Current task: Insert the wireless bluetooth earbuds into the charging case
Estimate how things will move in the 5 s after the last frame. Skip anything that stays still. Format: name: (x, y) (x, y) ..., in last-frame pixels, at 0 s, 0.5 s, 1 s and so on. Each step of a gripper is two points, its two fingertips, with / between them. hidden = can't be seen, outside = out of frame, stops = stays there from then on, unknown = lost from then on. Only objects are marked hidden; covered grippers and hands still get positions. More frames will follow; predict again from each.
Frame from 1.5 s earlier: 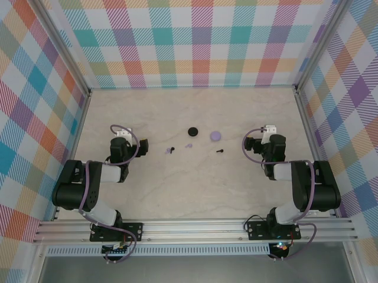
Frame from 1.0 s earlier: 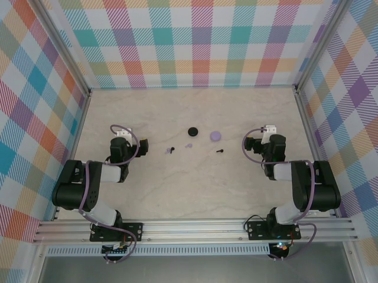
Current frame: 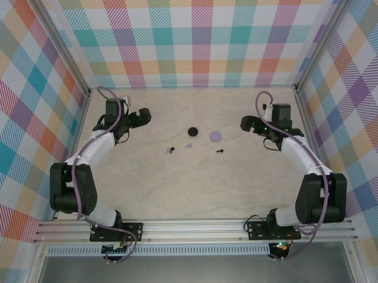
robot's left gripper: (128, 120)/(146, 114) (156, 133)/(170, 126) (173, 132)/(183, 127) (179, 133)/(186, 128) (182, 134)/(188, 129) (185, 132)/(190, 128) (187, 133)/(192, 129) (189, 132)/(192, 129) (190, 131)/(193, 128) stops
robot's right gripper: (243, 122)/(262, 126) (207, 126)/(220, 128) (199, 128)/(204, 130) (197, 130)/(201, 132) stops

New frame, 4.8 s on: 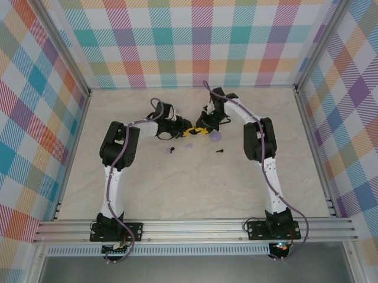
black round charging case: (193, 131) (193, 119) (192, 107) (193, 98) (196, 100) (200, 102) (201, 104) (202, 105) stops
robot's left gripper: (192, 131)/(194, 129) (189, 127)/(191, 125) (186, 103)/(188, 102) (193, 97)/(194, 98) (199, 100)/(200, 101) (201, 101)/(201, 102) (199, 102)/(202, 105) (198, 106)/(200, 109) (198, 106)/(199, 109) (201, 107)/(202, 109) (201, 107)/(202, 109)
robot's right gripper: (196, 131)/(198, 132) (201, 121)/(207, 125) (207, 107)/(213, 107) (206, 107)/(208, 105) (204, 105)/(205, 103) (203, 106)/(203, 104) (203, 107)/(204, 106) stops

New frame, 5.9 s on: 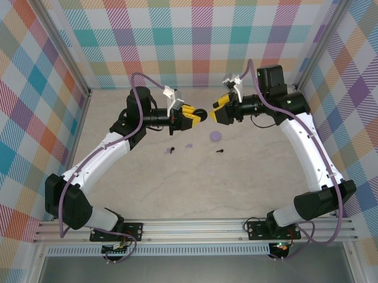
robot's right gripper: (209, 115)/(213, 107) (204, 121)/(207, 112) (204, 120)/(209, 110) (206, 113)/(212, 103) (206, 113)/(212, 103) (212, 111)/(221, 101) (222, 125)/(234, 123) (221, 143)/(229, 146) (221, 151)/(227, 154) (219, 151)/(224, 154) (217, 150)/(222, 153)

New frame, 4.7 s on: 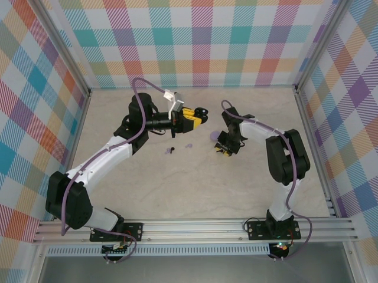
black round charging case: (201, 116) (201, 116) (201, 116) (201, 116) (201, 116) (201, 116) (201, 116) (200, 116) (199, 117) (197, 118) (195, 121)
robot's left gripper: (200, 117)/(200, 120) (200, 117)/(200, 120) (199, 118)/(200, 121) (199, 118)/(200, 121) (199, 118)/(200, 121) (199, 118)/(200, 121) (199, 118)/(200, 121) (199, 118)/(200, 121) (199, 118)/(200, 121) (196, 119)/(197, 121) (193, 123)/(195, 125)
robot's right gripper: (218, 150)/(223, 153) (218, 150)/(222, 153) (221, 151)/(225, 152) (218, 147)/(223, 149) (218, 149)/(224, 150) (217, 152)/(224, 153) (218, 153)/(224, 154) (219, 152)/(224, 153) (221, 152)/(225, 153) (224, 144)/(228, 145) (222, 130)/(226, 131)

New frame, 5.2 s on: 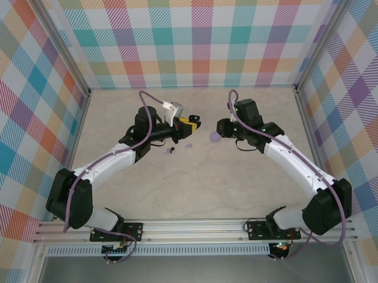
black round charging case: (194, 122) (198, 121) (200, 121) (200, 122) (201, 123) (201, 123) (201, 123) (201, 122) (201, 124) (200, 120) (198, 110)
black earbud: hidden hidden hidden hidden hidden hidden hidden hidden (202, 125) (201, 122) (199, 111)
robot's left gripper: (194, 124)/(196, 125) (198, 123)/(200, 126) (200, 123)/(202, 126) (201, 124)/(202, 127) (202, 126)/(203, 129) (202, 125)/(203, 128) (202, 124)/(203, 127) (202, 124)/(203, 126) (201, 126)/(202, 129) (199, 125)/(200, 128) (196, 109)/(197, 112)
robot's right gripper: (218, 126)/(222, 127) (207, 116)/(211, 116) (202, 115)/(206, 114) (201, 116)/(205, 115) (201, 116)/(205, 115) (200, 117)/(204, 115) (200, 117)/(204, 116) (199, 118)/(204, 117) (207, 116)/(215, 114) (225, 120)/(234, 121) (208, 136)/(216, 137)

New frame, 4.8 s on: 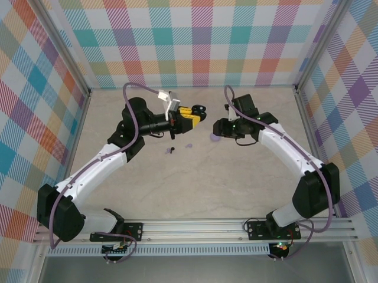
black round charging case: (198, 113) (196, 104) (193, 101) (193, 102) stops
black earbud: (200, 115) (198, 106) (196, 104) (195, 104) stops
black earbud: (172, 150) (172, 150) (172, 150) (172, 150) (172, 150) (172, 150) (174, 150) (174, 150) (175, 150) (193, 158) (210, 157)
robot's left gripper: (197, 115)/(199, 118) (194, 106)/(196, 108) (192, 103)/(193, 106) (192, 104)/(193, 107) stops
robot's right gripper: (215, 131)/(223, 132) (194, 141)/(201, 142) (175, 144)/(182, 145) (172, 149)/(178, 149) (171, 149)/(177, 150) (171, 149)/(177, 150) (172, 150)/(177, 150) (173, 150)/(178, 149) (174, 150)/(178, 149) (192, 157)/(196, 156) (209, 156)/(214, 156)

